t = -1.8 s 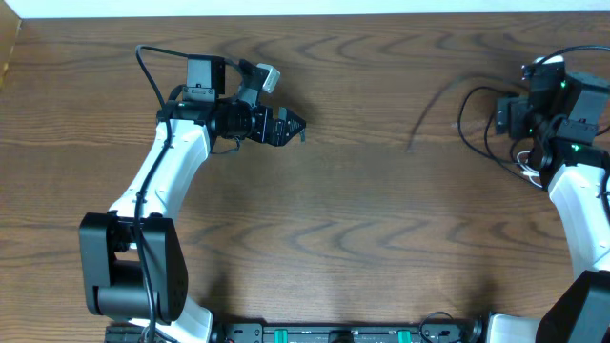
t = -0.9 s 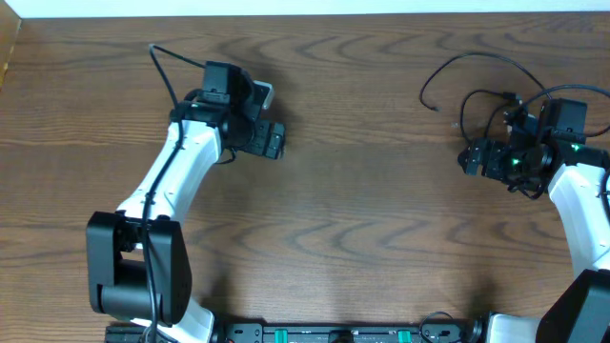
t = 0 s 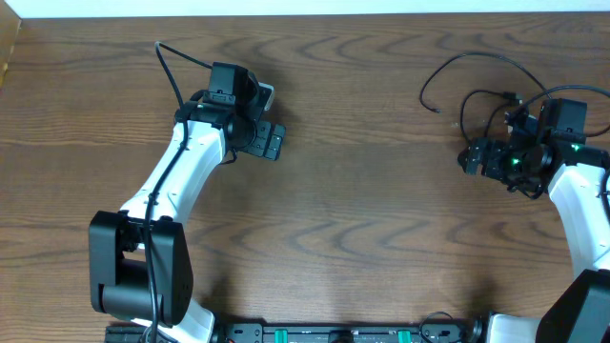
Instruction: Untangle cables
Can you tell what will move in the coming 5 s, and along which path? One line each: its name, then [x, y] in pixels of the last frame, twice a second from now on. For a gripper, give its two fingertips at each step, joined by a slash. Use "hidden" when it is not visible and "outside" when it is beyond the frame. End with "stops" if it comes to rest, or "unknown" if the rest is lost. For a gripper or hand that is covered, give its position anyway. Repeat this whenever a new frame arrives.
robot's left gripper: [243, 129]/[282, 143] [239, 129]/[278, 143] [233, 127]/[273, 141] [222, 115]/[265, 138] [179, 108]/[233, 131] [182, 149]/[236, 169] [182, 178]/[233, 192] [163, 193]/[214, 192] [159, 195]/[211, 192] stops

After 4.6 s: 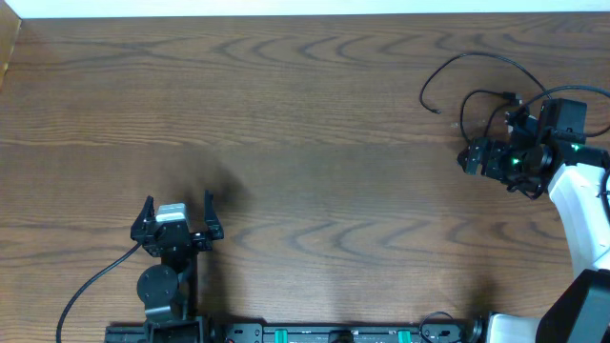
robot's left gripper: [158, 195]/[209, 192] [158, 195]/[209, 192] [158, 195]/[209, 192] [158, 195]/[209, 192] [158, 195]/[209, 191] [158, 195]/[209, 191] [158, 195]/[209, 191] [158, 195]/[209, 191] [161, 195]/[212, 192] [172, 192]/[223, 193] [199, 189]/[248, 199]
robot's right gripper: [460, 157]/[501, 171] [460, 157]/[501, 171] [464, 146]/[507, 157] [456, 182]/[502, 183] [458, 194]/[509, 191] [461, 193]/[515, 189] [462, 193]/[517, 189] [462, 193]/[517, 189] [455, 194]/[508, 188] [446, 197]/[498, 187] [439, 199]/[491, 187]

